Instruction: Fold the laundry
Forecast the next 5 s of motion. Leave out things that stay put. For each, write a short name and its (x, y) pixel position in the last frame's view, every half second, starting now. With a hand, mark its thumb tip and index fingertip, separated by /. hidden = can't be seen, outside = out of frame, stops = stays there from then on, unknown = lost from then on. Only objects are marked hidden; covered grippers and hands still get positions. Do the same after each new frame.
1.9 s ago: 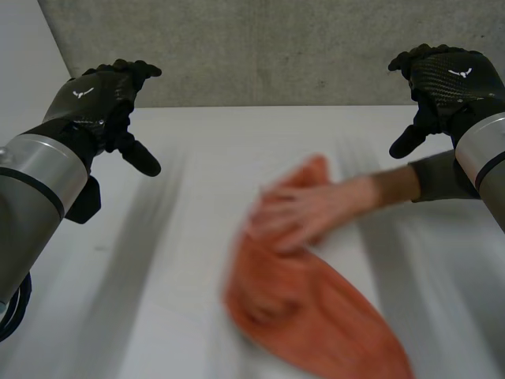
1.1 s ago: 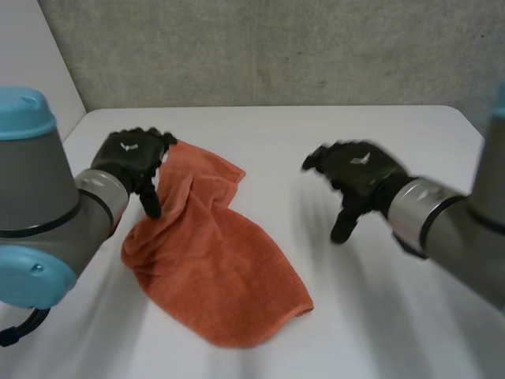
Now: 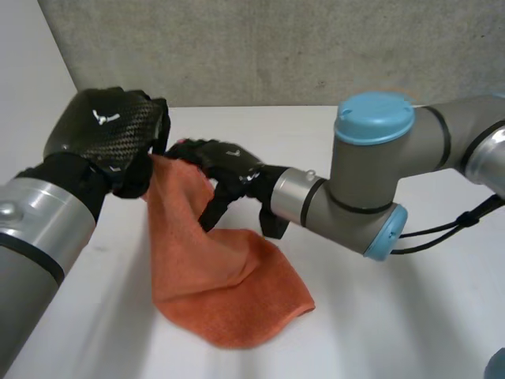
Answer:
orange towel: (218, 261) (215, 253) (242, 247) (260, 241) (275, 232) (273, 118) (252, 151) (252, 203) (266, 174) (296, 41) (313, 116)
left robot hand: (144, 178)/(159, 152) (144, 158)/(155, 138) (211, 202)/(226, 151) (245, 223)/(270, 159) (242, 202)/(270, 160) (196, 109)/(204, 81) (186, 196)/(197, 152) (191, 243)/(207, 196) (172, 164)/(184, 130) (113, 11)/(118, 0) (115, 43)/(122, 19)
right robot hand: (204, 227)/(169, 154) (229, 167)/(215, 141) (335, 216)/(310, 179) (392, 221)/(356, 170) (374, 180)/(328, 116) (382, 106)/(355, 55) (376, 148)/(358, 107) (372, 189)/(351, 148) (383, 160)/(365, 118) (439, 38)/(438, 4) (419, 83)/(411, 48)

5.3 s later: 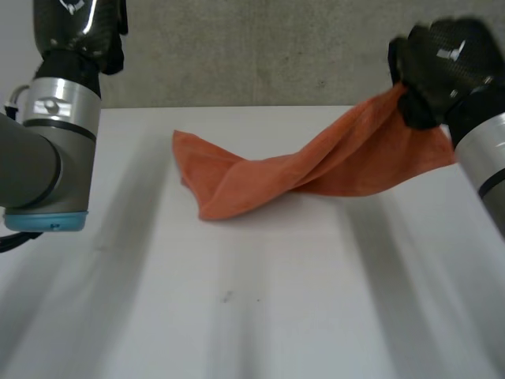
orange towel: (324, 160) (343, 130) (342, 126) (346, 131) (350, 135) (353, 140) (354, 163) (321, 205) (286, 217) (265, 204) (257, 204)
left robot hand: (117, 62)/(125, 30) (196, 221)/(204, 156) (278, 280)/(290, 235) (280, 267)/(290, 225) (282, 253)/(291, 216) (288, 248)/(295, 214) (244, 198)/(249, 171) (173, 187)/(183, 168) (146, 221)/(157, 201) (140, 244)/(150, 221) (140, 252)/(161, 214)
right robot hand: (407, 111)/(395, 75) (383, 6)/(377, 0) (367, 16)/(357, 0) (373, 25)/(361, 4) (378, 34)/(365, 8) (382, 41)/(368, 12) (420, 66)/(407, 31) (426, 156)/(408, 119) (402, 212)/(379, 174) (384, 224)/(360, 182) (375, 236)/(350, 192)

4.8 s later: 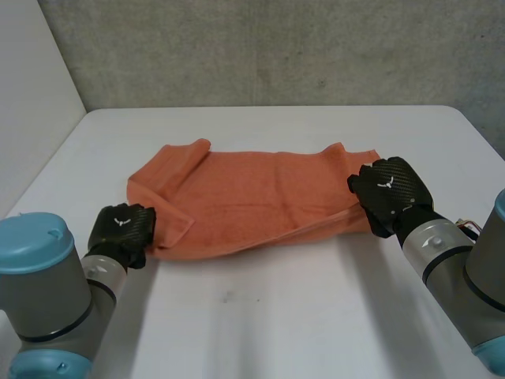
orange towel: (256, 201) (259, 209) (259, 210) (259, 210) (254, 196) (244, 232) (244, 71) (267, 141) (270, 200) (270, 203) (271, 212)
left robot hand: (140, 262)/(151, 238) (140, 238)/(176, 178) (148, 246)/(194, 208) (160, 232)/(191, 208) (107, 209)/(127, 180) (84, 244)/(102, 216) (46, 61)/(55, 47) (91, 157)/(98, 132) (101, 201)/(107, 177) (94, 217)/(101, 194) (76, 257)/(85, 237)
right robot hand: (377, 231)/(352, 186) (371, 243)/(348, 200) (370, 247)/(346, 203) (370, 247)/(346, 203) (391, 244)/(368, 203) (407, 265)/(376, 229) (433, 74)/(421, 47) (393, 196)/(377, 156) (388, 249)/(381, 215) (415, 252)/(403, 221) (481, 261)/(452, 221)

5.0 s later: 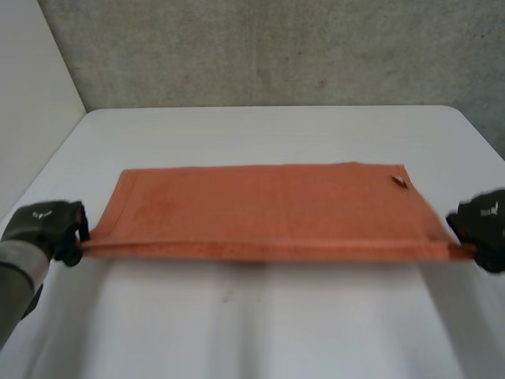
orange towel: (271, 212) (273, 231) (268, 215) (268, 215) (282, 217) (336, 225) (325, 227) (324, 227) (320, 227) (298, 226) (267, 226)
left robot hand: (76, 257)/(85, 237) (99, 216)/(106, 195) (131, 193)/(137, 139) (114, 180)/(116, 104) (114, 222)/(106, 144) (113, 227)/(105, 149) (111, 227)/(103, 150) (113, 229)/(105, 152) (117, 234)/(110, 158) (116, 234)/(110, 158) (139, 233)/(139, 158)
right robot hand: (481, 261)/(452, 221) (436, 220)/(412, 189) (413, 183)/(398, 145) (431, 205)/(419, 143) (434, 257)/(420, 211) outside (320, 181)/(296, 138) (348, 188)/(340, 136) (423, 206)/(429, 172) (353, 198)/(348, 174) (268, 214)/(255, 176)

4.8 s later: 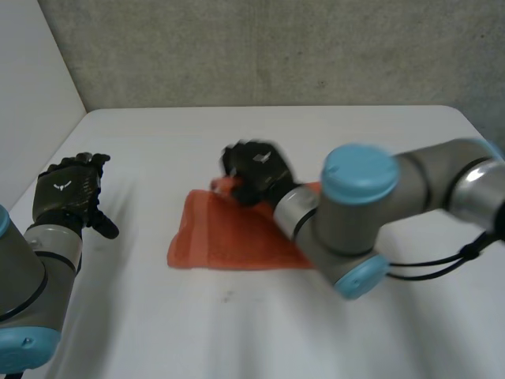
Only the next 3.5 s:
orange towel: (267, 226) (267, 226) (264, 225) (258, 224) (252, 223) (248, 229) (245, 236) (245, 236)
left robot hand: (114, 234)/(108, 158) (177, 232)/(186, 157) (207, 230)/(224, 155) (190, 229)/(201, 151) (172, 228)/(179, 147) (193, 241)/(198, 166) (215, 246)/(218, 176) (204, 213)/(205, 137)
right robot hand: (238, 197)/(227, 167) (314, 240)/(297, 189) (340, 263)/(319, 203) (293, 258)/(270, 208) (246, 252)/(221, 212) (253, 245)/(231, 195) (272, 230)/(255, 169) (285, 197)/(271, 132)

